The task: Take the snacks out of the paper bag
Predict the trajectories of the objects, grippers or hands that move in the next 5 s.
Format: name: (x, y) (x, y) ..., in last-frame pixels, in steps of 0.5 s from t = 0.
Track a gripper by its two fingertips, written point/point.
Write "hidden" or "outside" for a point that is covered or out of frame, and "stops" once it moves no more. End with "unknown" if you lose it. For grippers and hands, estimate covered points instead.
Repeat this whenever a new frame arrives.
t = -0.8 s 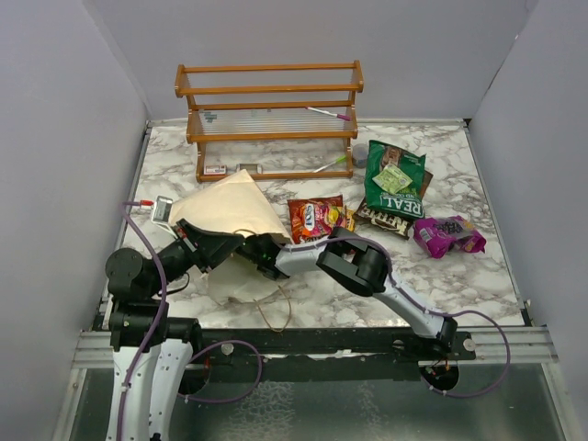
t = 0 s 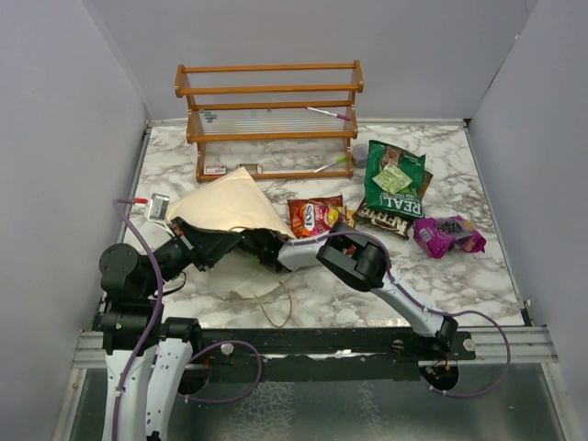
cream paper bag: (231, 234) (231, 235) (228, 234) (234, 238) (233, 235) (223, 231) (224, 227) (231, 228) (238, 241) (246, 253) (242, 247)
robot's left gripper: (241, 234)/(241, 234) (242, 233)/(242, 233) (242, 236)/(242, 236) (235, 230)/(235, 230) (240, 224)/(240, 224) (246, 228)/(246, 228) (244, 234)/(244, 234) (241, 231)/(241, 231) (238, 224)/(238, 224) (237, 219)/(237, 219) (232, 225)/(232, 225)
robot's right gripper: (218, 214)/(218, 213) (221, 215)/(215, 195) (220, 201)/(210, 182) (236, 210)/(235, 208) (217, 230)/(215, 204) (195, 231)/(189, 207) (205, 205)/(204, 196) (219, 213)/(219, 212) (228, 240)/(228, 239) (246, 254)/(246, 253) (259, 255)/(260, 254)

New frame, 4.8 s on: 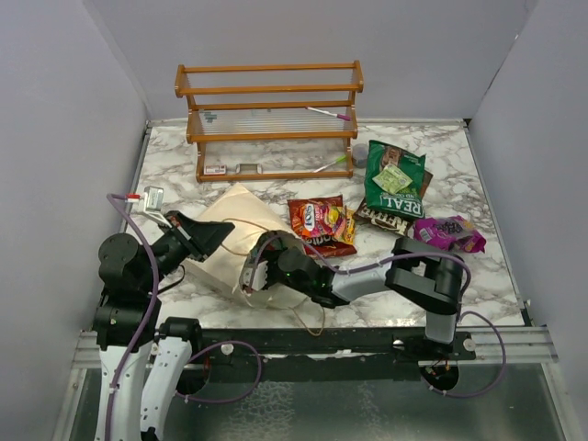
cream paper bag: (245, 249) (236, 243) (233, 239) (240, 237) (261, 239) (257, 240) (247, 239) (235, 240) (223, 242) (210, 245) (209, 245)
teal candy packet: hidden hidden (269, 260) (319, 232) (351, 200) (348, 189) (306, 177) (339, 206) (368, 234) (374, 249) (377, 250)
robot's left gripper: (233, 222)/(233, 222) (234, 228)/(234, 228) (233, 225)/(233, 225) (230, 184)/(230, 184) (226, 145)/(226, 145) (206, 186)/(206, 186) (183, 197)/(183, 197) (148, 208)/(148, 208) (128, 223)/(141, 215) (99, 221)/(138, 202) (78, 209)/(119, 194)
robot's right gripper: (257, 254)/(257, 253) (255, 262)/(255, 261) (269, 285)/(269, 283) (322, 241)/(323, 239) (350, 214)/(351, 213) (349, 205)/(351, 204) (306, 171)/(308, 170) (374, 166)/(376, 166) (369, 234)/(371, 234) (369, 248)/(381, 250) (361, 207)/(397, 208)

